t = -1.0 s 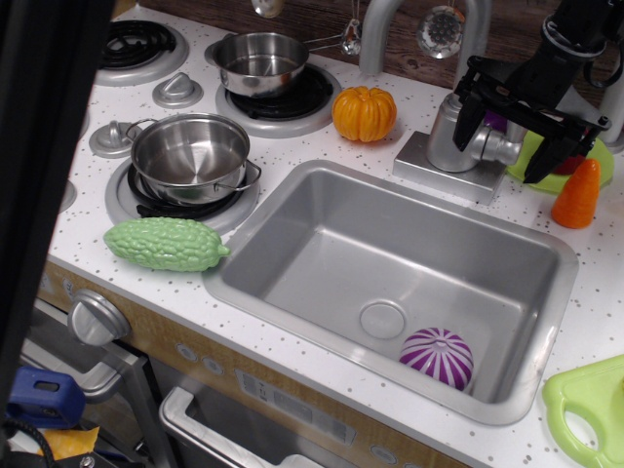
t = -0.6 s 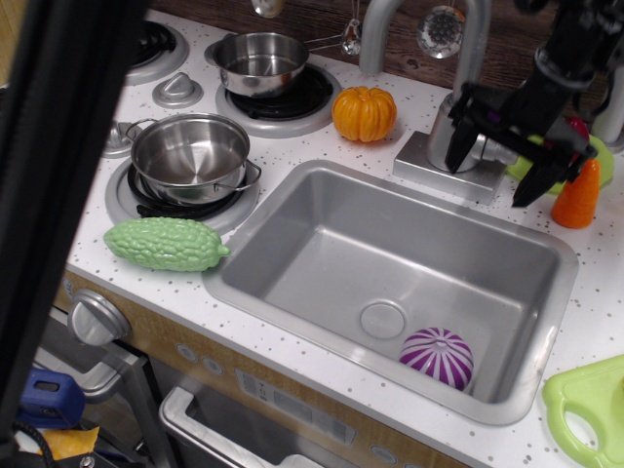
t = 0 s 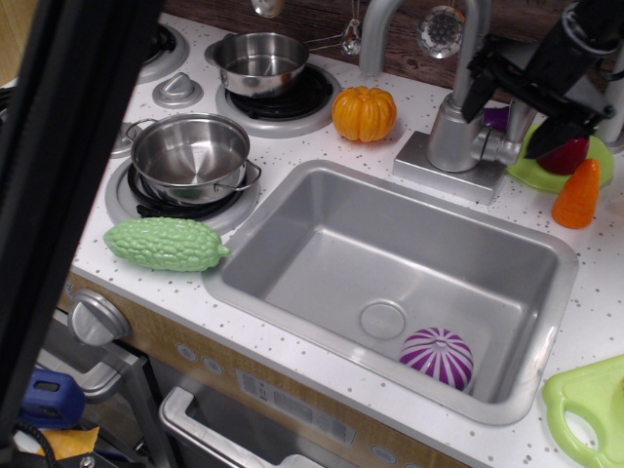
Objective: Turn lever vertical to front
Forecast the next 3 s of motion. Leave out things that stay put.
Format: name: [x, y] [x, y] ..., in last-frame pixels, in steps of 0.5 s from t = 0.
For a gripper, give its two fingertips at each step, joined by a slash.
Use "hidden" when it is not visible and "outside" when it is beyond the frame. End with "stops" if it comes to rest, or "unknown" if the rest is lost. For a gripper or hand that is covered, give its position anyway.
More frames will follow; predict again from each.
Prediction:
silver faucet lever: [513, 130] [513, 130] [513, 130] [510, 135] [508, 139] [502, 150] [498, 162]
black gripper: [467, 121]/[529, 158] [488, 110]/[550, 145] [488, 99]/[546, 132] [491, 115]/[537, 138] [493, 131]/[528, 144] [484, 153]/[520, 165] [479, 172]/[515, 180]

